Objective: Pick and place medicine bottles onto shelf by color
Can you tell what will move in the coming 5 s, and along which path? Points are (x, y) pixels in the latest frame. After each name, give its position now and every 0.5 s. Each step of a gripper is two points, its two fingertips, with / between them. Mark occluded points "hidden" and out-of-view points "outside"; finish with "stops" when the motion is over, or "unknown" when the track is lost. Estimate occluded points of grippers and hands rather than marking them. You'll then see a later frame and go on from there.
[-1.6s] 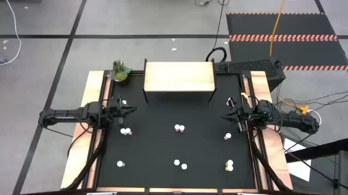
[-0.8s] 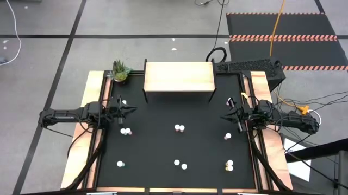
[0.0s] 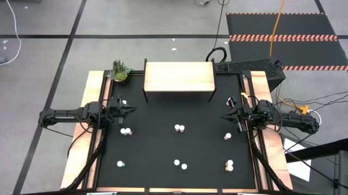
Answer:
left gripper: (137, 108)/(137, 109) (137, 106)/(137, 107) (136, 105)/(136, 106) (136, 104)/(136, 105) (131, 102)/(130, 105) (125, 100)/(123, 107) (126, 100)/(124, 107) (127, 100)/(125, 107) stops
right gripper: (220, 116)/(220, 118) (223, 105)/(223, 106) (227, 93)/(227, 95) (223, 85)/(223, 89) (216, 80)/(216, 85) (207, 79)/(205, 84) stops

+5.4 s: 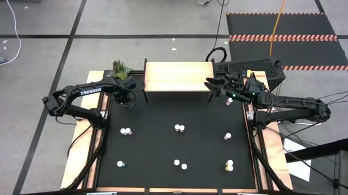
left gripper: (126, 102)/(128, 107) (126, 101)/(128, 106) (123, 91)/(125, 95) (141, 68)/(143, 72) (149, 62)/(152, 66) (151, 62)/(154, 66) (151, 63)/(155, 66) (151, 63)/(155, 67) (150, 62)/(155, 66) (148, 58)/(153, 64) (143, 54)/(148, 60)
right gripper: (206, 78)/(204, 83) (206, 78)/(204, 83) (206, 78)/(204, 83) (205, 81)/(203, 86) (205, 85)/(203, 90) stops

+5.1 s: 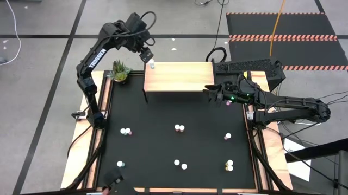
left gripper: (142, 53)/(147, 59) (126, 54)/(129, 61) (122, 90)/(121, 97) (127, 127)/(122, 135) (129, 130)/(124, 137) (129, 130)/(124, 137) (129, 130)/(124, 137) (129, 128)/(124, 135) (130, 112)/(128, 121) (123, 95)/(123, 105) (114, 90)/(115, 100)
right gripper: (205, 86)/(203, 91) (204, 87)/(203, 92) (205, 83)/(203, 88) (205, 82)/(203, 88) (205, 82)/(203, 87) (204, 82)/(203, 88) (204, 82)/(202, 88) (198, 89)/(196, 94) (175, 98)/(174, 105) (147, 106)/(146, 114) (131, 115)/(130, 124)

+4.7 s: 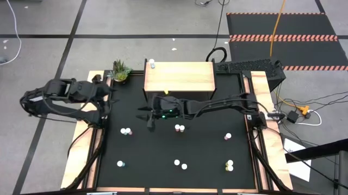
pink medicine bottle with white cap: (129, 132) (129, 132) (129, 132) (129, 132) (129, 131) (128, 125) (131, 105) (161, 73) (172, 62) stops
left gripper: (117, 90)/(119, 100) (111, 90)/(113, 100) (110, 91)/(112, 101) (110, 91)/(111, 102) (110, 91)/(111, 102) (110, 91)/(111, 102) (109, 88)/(111, 99) (112, 83)/(115, 93) (117, 83)/(121, 92) (122, 84)/(126, 93) (123, 83)/(127, 92)
right gripper: (137, 109)/(136, 116) (127, 119)/(126, 129) (127, 124)/(128, 133) (127, 128)/(129, 135) (128, 129)/(129, 134) (127, 123)/(128, 128) (132, 102)/(131, 108) (161, 68)/(159, 73) (172, 58)/(170, 62) stops

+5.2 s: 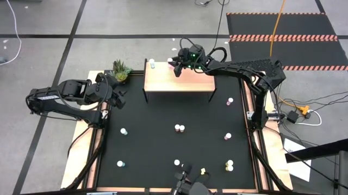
left gripper: (122, 83)/(127, 92) (122, 83)/(127, 92) (123, 83)/(128, 92) (130, 84)/(133, 94) (141, 85)/(142, 97) (144, 87)/(144, 98) (147, 83)/(146, 95) (141, 79)/(141, 91) (134, 76)/(136, 87) (128, 72)/(131, 82) (132, 72)/(134, 83)
right gripper: (171, 58)/(168, 63) (171, 59)/(168, 64) (171, 59)/(168, 64) (176, 70)/(174, 77) (185, 104)/(185, 113) (203, 117)/(201, 128) (204, 108)/(204, 117) (199, 120)/(200, 130) (193, 136)/(195, 147) (187, 152)/(191, 164) (200, 157)/(205, 166)

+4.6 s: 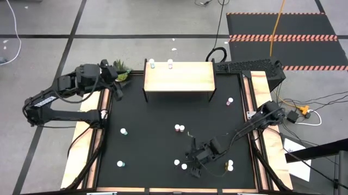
orange medicine bottle with white cap: (229, 163) hidden hidden hidden hidden (218, 148) (207, 113) (200, 83) (191, 76) (186, 84) (181, 87)
left gripper: (127, 72)/(130, 82) (133, 72)/(135, 83) (138, 73)/(140, 84) (141, 73)/(142, 84) (141, 73)/(142, 84) (141, 75)/(142, 86) (140, 77)/(142, 88) (147, 74)/(149, 83) (158, 75)/(162, 83) (178, 80)/(177, 88) (179, 84)/(178, 92)
right gripper: (186, 154)/(190, 166) (202, 157)/(207, 166) (219, 160)/(223, 166) (226, 161)/(230, 166) (226, 161)/(229, 166) (215, 146)/(219, 151) (204, 111)/(208, 115) (197, 81)/(202, 85) (190, 75)/(194, 79) (188, 80)/(190, 85) (183, 82)/(184, 88)

